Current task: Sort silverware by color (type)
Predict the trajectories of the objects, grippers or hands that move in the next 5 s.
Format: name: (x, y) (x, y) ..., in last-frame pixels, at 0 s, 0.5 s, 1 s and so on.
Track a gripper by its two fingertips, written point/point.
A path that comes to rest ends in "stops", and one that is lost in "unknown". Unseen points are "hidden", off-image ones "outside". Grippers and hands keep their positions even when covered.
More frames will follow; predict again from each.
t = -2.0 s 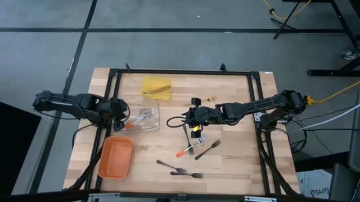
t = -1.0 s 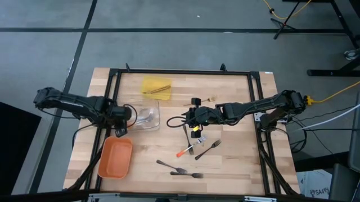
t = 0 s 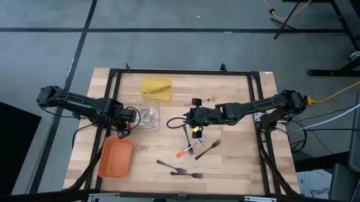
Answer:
dark metal fork: (208, 150) (208, 150) (208, 150) (208, 150) (208, 150) (208, 150) (206, 149) (203, 149) (199, 148) (189, 141) (178, 133)
robot's left gripper: (123, 127)/(124, 129) (123, 127)/(124, 129) (124, 127)/(124, 129) (124, 127)/(124, 129) (124, 127)/(124, 129) (124, 127)/(124, 129) (124, 127)/(124, 129) (124, 127)/(125, 129) (132, 124)/(132, 126) (150, 123)/(150, 125) (162, 125)/(163, 127)
robot's right gripper: (183, 121)/(183, 116) (188, 127)/(188, 122) (197, 138)/(196, 133) (207, 145)/(207, 141) (209, 151)/(208, 146) (211, 150)/(210, 145) (209, 148)/(209, 147) (209, 148)/(209, 148) (204, 146)/(204, 146) (195, 138)/(195, 138) (183, 130)/(183, 130)

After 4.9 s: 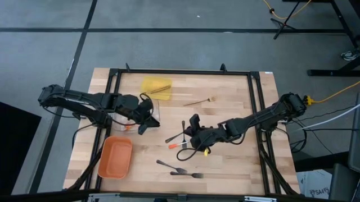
dark metal fork: (179, 135) (175, 127) (175, 127) (174, 127) (174, 127) (174, 127) (174, 127) (168, 131) (155, 143) (141, 155) (128, 154)
robot's left gripper: (160, 124)/(160, 126) (170, 128)/(170, 130) (170, 129)/(170, 130) (169, 130)/(170, 131) (168, 131)/(169, 133) (168, 132)/(168, 132) (168, 131)/(168, 132) (167, 127)/(167, 127) (157, 135)/(157, 135) (131, 156)/(131, 156) (110, 165)/(110, 165)
robot's right gripper: (184, 131)/(184, 131) (181, 125)/(181, 125) (179, 125)/(179, 125) (180, 124)/(180, 124) (180, 124)/(180, 124) (180, 124)/(180, 124) (180, 125)/(179, 124) (180, 128)/(180, 124) (185, 129)/(184, 126) (187, 129)/(186, 126) (187, 133)/(186, 130)

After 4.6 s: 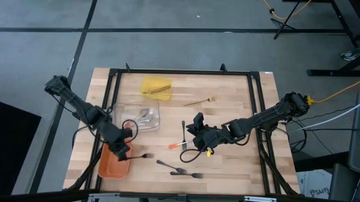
dark metal fork: (138, 157) (126, 153) (114, 149) hidden hidden hidden hidden hidden hidden hidden hidden
robot's left gripper: (126, 160)/(126, 160) (107, 164)/(107, 164) (108, 153)/(108, 154) (111, 154)/(111, 154) (112, 157)/(112, 157) (113, 160)/(113, 160) (112, 164)/(112, 164) (111, 166)/(112, 166) (111, 165)/(114, 167) (110, 167)/(112, 168) (126, 166)/(128, 168)
robot's right gripper: (187, 130)/(186, 126) (187, 133)/(186, 130) (187, 133)/(186, 130) (187, 133)/(186, 130) (187, 133)/(186, 130) (187, 133)/(186, 130) (187, 133)/(186, 130) (187, 133)/(186, 130) (187, 133)/(186, 130) (187, 135)/(186, 131) (188, 139)/(187, 135)

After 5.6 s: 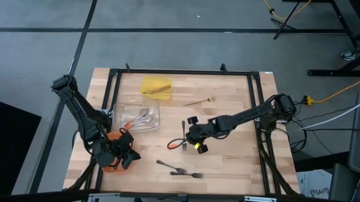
orange-handled fork: (186, 143) (186, 143) (185, 141) (185, 140) (185, 140) (178, 138) (171, 135) (166, 133) (163, 132) (159, 130) (158, 130)
robot's left gripper: (140, 156)/(141, 158) (141, 154)/(142, 156) (141, 154)/(142, 156) (141, 154)/(142, 156) (142, 152)/(143, 154) (142, 152)/(143, 154) (148, 143)/(149, 144) (152, 133)/(153, 135) (154, 132)/(155, 133) (154, 135)/(155, 136) (154, 136)/(155, 136)
robot's right gripper: (188, 140)/(187, 137) (190, 142)/(189, 139) (189, 140)/(188, 137) (190, 141)/(189, 138) (189, 140)/(189, 140) (189, 138)/(189, 138) (177, 132)/(177, 132) (168, 131)/(168, 131) (165, 126)/(165, 126) stops

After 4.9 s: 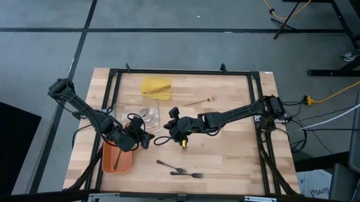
orange-handled fork: (158, 130) (158, 130) (158, 129) (157, 120) (150, 119) (143, 117) (137, 116) (138, 117) (140, 119) stops
robot's left gripper: (154, 136)/(155, 136) (154, 137)/(154, 137) (154, 137)/(154, 137) (151, 129)/(151, 129) (137, 120)/(137, 120) (133, 119)/(133, 119) (131, 119)/(131, 119) (129, 123)/(129, 123) (126, 125)/(127, 125) stops

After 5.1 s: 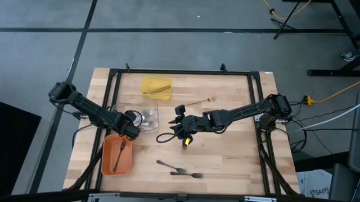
dark metal fork: (184, 136) (184, 136) (184, 136) (184, 136) (184, 136) (185, 136) (185, 135) hidden hidden hidden (166, 136)
robot's left gripper: (126, 125)/(127, 126) (126, 125)/(128, 127) (126, 125)/(128, 127) (126, 125)/(128, 127) (126, 125)/(128, 127) (126, 125)/(128, 126) (126, 125)/(128, 127) (127, 125)/(129, 127) (135, 127)/(136, 129) (140, 128)/(142, 130) (145, 132)/(147, 134)
robot's right gripper: (170, 127)/(169, 123) (173, 127)/(172, 123) (179, 128)/(181, 124) (181, 130)/(183, 128) (183, 136)/(186, 134) (183, 137)/(186, 135) (185, 136)/(185, 136) (184, 135)/(185, 135) (184, 132)/(184, 132) (178, 130)/(178, 130) (167, 135)/(167, 135)

